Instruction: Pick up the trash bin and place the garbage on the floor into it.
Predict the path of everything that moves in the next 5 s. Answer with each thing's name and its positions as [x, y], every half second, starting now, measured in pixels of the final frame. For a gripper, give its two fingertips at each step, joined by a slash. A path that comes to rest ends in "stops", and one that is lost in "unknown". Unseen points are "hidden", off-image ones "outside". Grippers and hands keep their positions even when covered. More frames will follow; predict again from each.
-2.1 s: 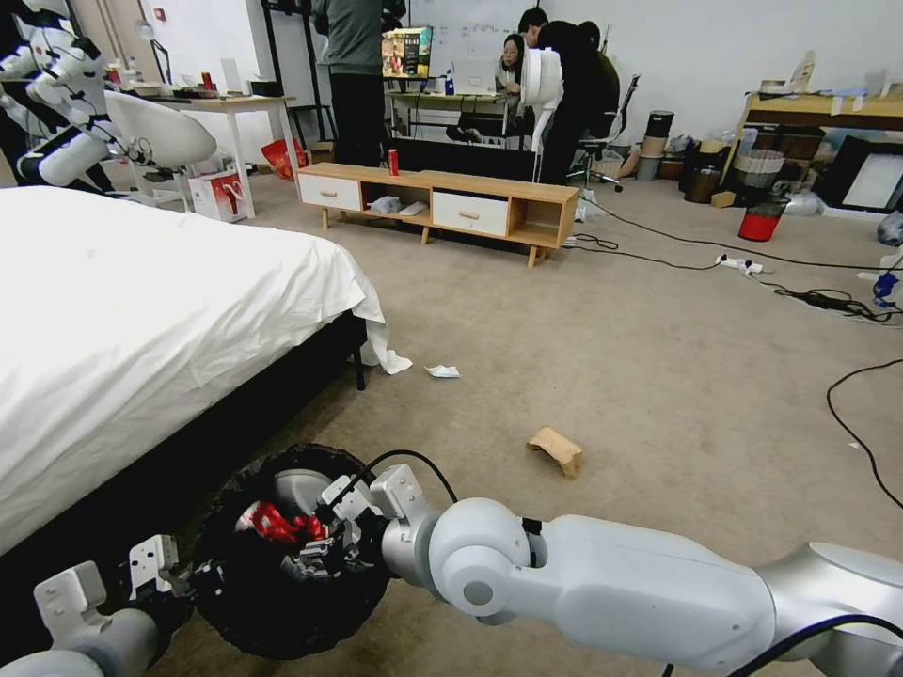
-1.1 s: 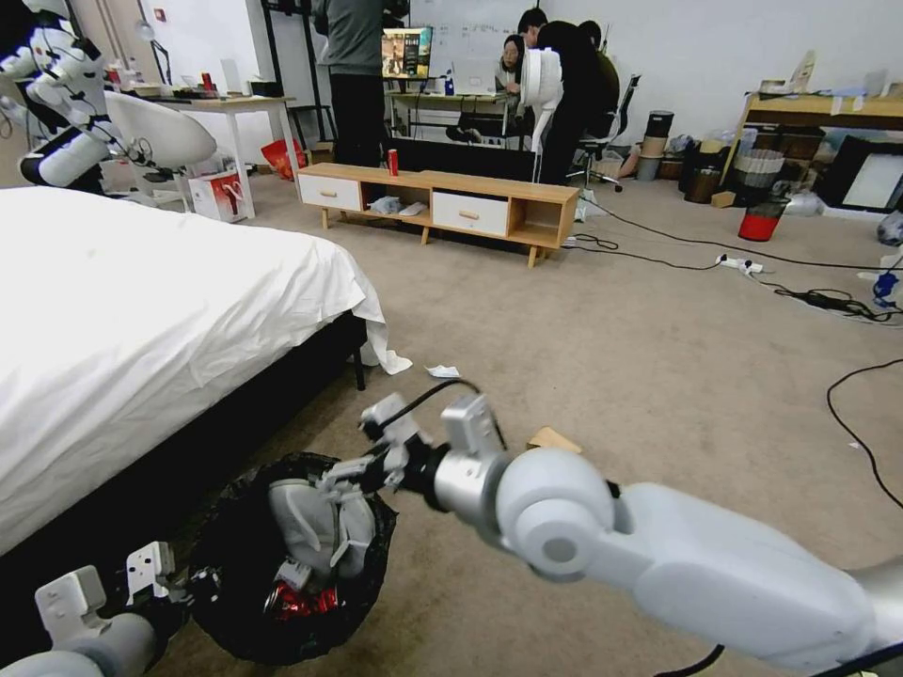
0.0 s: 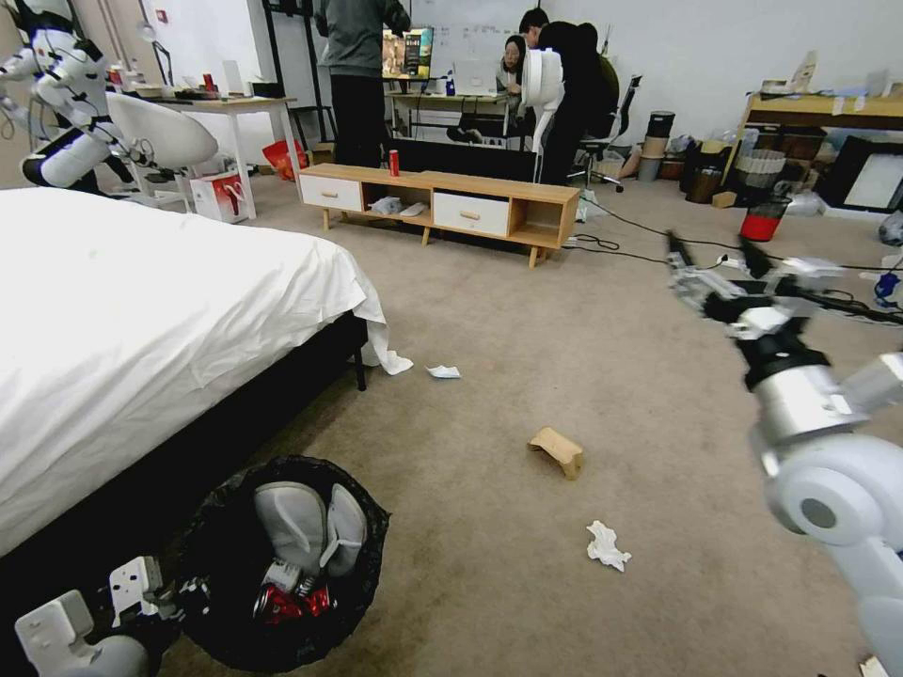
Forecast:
crumpled white tissue: [607, 546] [607, 546] [607, 546] [582, 538] [552, 529] [519, 521] [478, 515] [470, 513] [470, 513] [481, 515] [481, 515]
red and white wrapper: [885, 673] [885, 673] [885, 673] [852, 651] [810, 624] [766, 595] [709, 559] [697, 551] [697, 551] [711, 560] [711, 560]
right gripper: [670, 231]/[742, 236] [768, 270]/[867, 270] [813, 306]/[901, 309] [813, 318]/[901, 323] [804, 324]/[901, 329] [791, 331]/[896, 337] [758, 343]/[859, 350] [702, 358]/[795, 366] [681, 362]/[766, 360] stops

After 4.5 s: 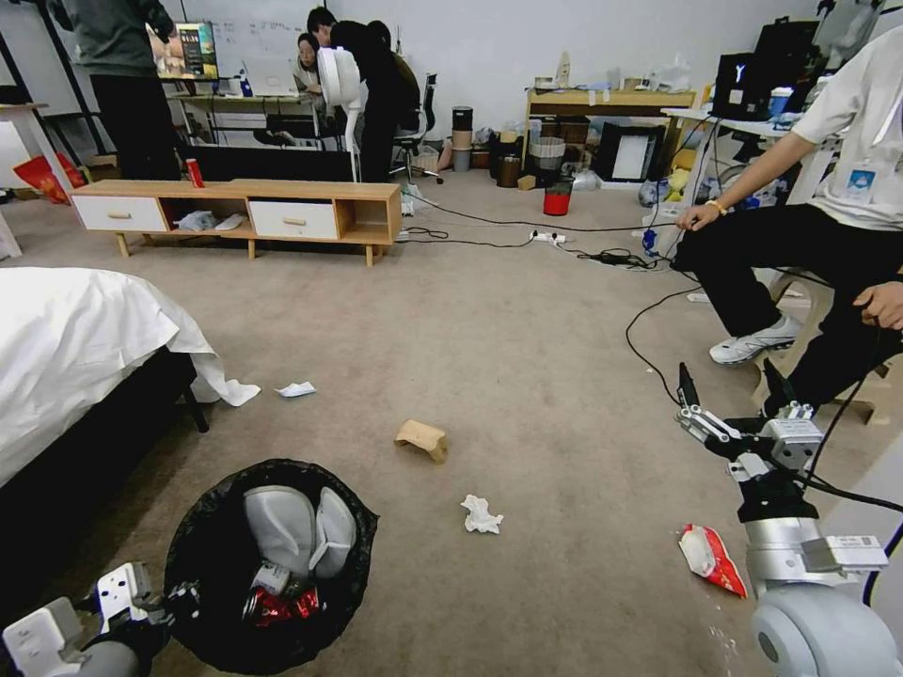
black-lined trash bin: [269, 566] [268, 567] [269, 566] [269, 566] [269, 566] [270, 566] [271, 566] [266, 572] [263, 578] stops
crushed red can: [282, 605] [281, 606] [282, 605] [282, 605] [282, 605] [282, 606] [282, 606] [278, 614] [275, 619] stops
crumpled white tissue: [481, 515] [481, 515] [482, 534] [484, 554] [485, 563] stops
red and white wrapper: [711, 560] [711, 560] [723, 582] [737, 606] [744, 616] stops
right gripper: [681, 362]/[766, 360] [681, 364]/[766, 360] [682, 364]/[767, 361] [681, 365]/[766, 361] [678, 365]/[762, 359] [629, 411]/[697, 407] [549, 489]/[592, 487] [485, 555]/[509, 543] [465, 556]/[489, 543] [463, 563]/[482, 544] [466, 572]/[481, 547]

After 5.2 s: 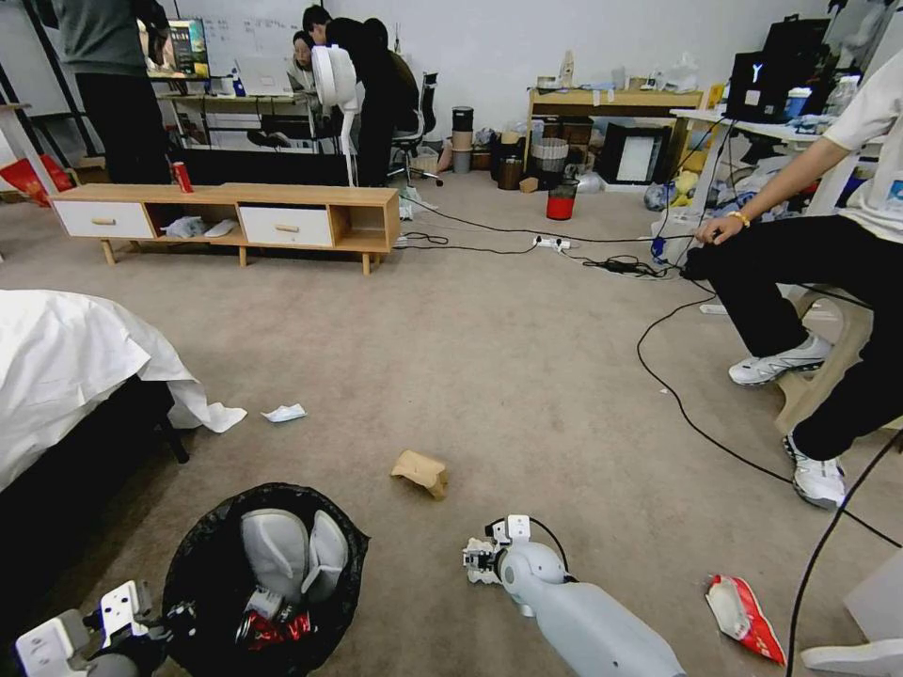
black-lined trash bin: [265, 585] [264, 585] [265, 585] [269, 587] [279, 575] [279, 552] stops
crushed red can: [275, 628] [274, 628] [275, 628] [279, 630] [290, 617] [295, 594] stops
crumpled white tissue: [485, 563] [485, 563] [488, 561] [485, 551] [486, 457] [435, 358] [322, 396] [229, 462] [265, 503] [288, 527] [291, 526]
left gripper: [178, 623]/[195, 613] [176, 625]/[193, 615] [178, 625]/[195, 615] [182, 628]/[199, 618] [190, 613]/[207, 603] [191, 588]/[208, 578] [193, 578]/[210, 568] stops
right gripper: [466, 573]/[481, 547] [467, 575]/[483, 551] [478, 571]/[487, 561] [477, 561]/[485, 553] [477, 466]/[486, 461] [422, 368]/[430, 363] [310, 410]/[319, 404] [221, 480]/[229, 471] [259, 516]/[266, 506] [279, 543]/[291, 524] [272, 559]/[298, 516]

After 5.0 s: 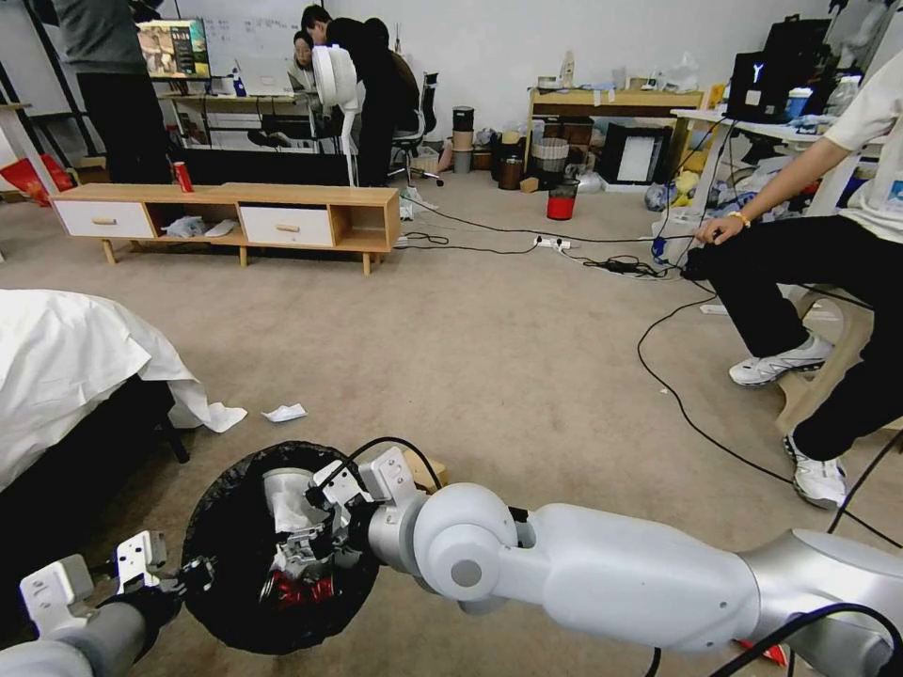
black-lined trash bin: [282, 547] [281, 549] [280, 551] [278, 553] [278, 553] [277, 554] [271, 557] stops
crushed red can: [299, 588] [298, 590] [294, 593] [291, 595] [290, 594] [288, 593] [284, 598] [283, 600] stops
crumpled white tissue: [291, 526] [269, 592] [286, 572] [288, 567] [288, 566] [287, 565] [282, 569] [280, 572] stops
left gripper: [195, 577]/[212, 567] [195, 578]/[212, 568] [192, 582]/[209, 572] [190, 584]/[207, 574] [188, 584]/[205, 574] [186, 585]/[203, 575] [180, 592]/[197, 582] stops
right gripper: [272, 559]/[298, 516] [268, 566]/[293, 515] [261, 504]/[284, 479] [313, 429]/[334, 424] [435, 356]/[477, 353] [572, 294]/[637, 291] [706, 285]/[783, 283] [803, 349]/[880, 343] [796, 450]/[844, 439] [787, 511]/[817, 498] [767, 559]/[792, 550]

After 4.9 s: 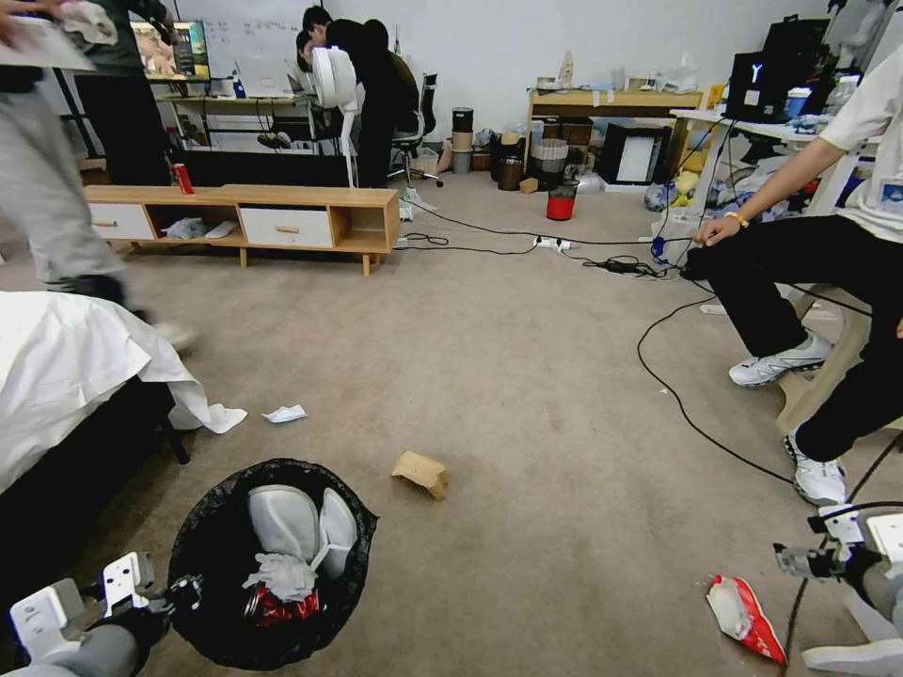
right gripper: [773, 551]/[799, 543] [741, 591]/[763, 578] [734, 619]/[752, 595] [709, 630]/[733, 599] [692, 623]/[729, 594] [691, 613]/[732, 588] [697, 623]/[735, 596] [700, 626]/[737, 599] [713, 626]/[741, 603] [730, 621]/[744, 609] [723, 605]/[734, 598]

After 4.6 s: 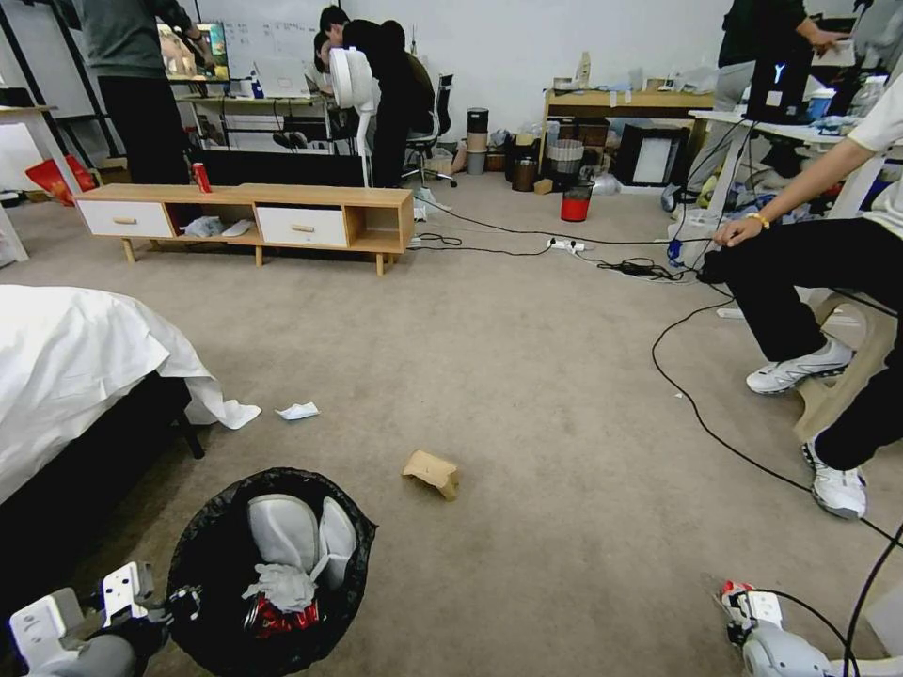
black-lined trash bin: [271, 573] [273, 571] [274, 569] [279, 566] [286, 563] [292, 559] [290, 552] [286, 544] [280, 538] stops
crushed red can: [284, 616] [285, 613] [286, 610] [290, 607] [297, 603] [303, 599] [301, 591] [296, 582] [291, 576] stops
crumpled white tissue: [282, 588] [284, 586] [286, 583] [290, 580] [296, 575] [302, 571] [300, 564] [296, 556] stops
red and white wrapper: [751, 619] [733, 600] [715, 582] [656, 529] [569, 454] [482, 379] [376, 392] [267, 427] [259, 478] [271, 505] [297, 515]
left gripper: [181, 608]/[198, 598] [183, 606]/[200, 596] [185, 603]/[202, 593] [190, 599]/[207, 589] [197, 593]/[214, 584] [203, 588]/[220, 578] [201, 579]/[218, 569] [198, 570]/[214, 560] stops
right gripper: [734, 619]/[745, 611] [720, 602]/[731, 594] [707, 584]/[717, 578] [647, 534]/[657, 529] [558, 462]/[567, 458] [468, 391]/[477, 387] [369, 409]/[378, 404] [268, 450]/[277, 444] [264, 497]/[271, 490] [278, 523]/[285, 514] [298, 536]/[311, 519]

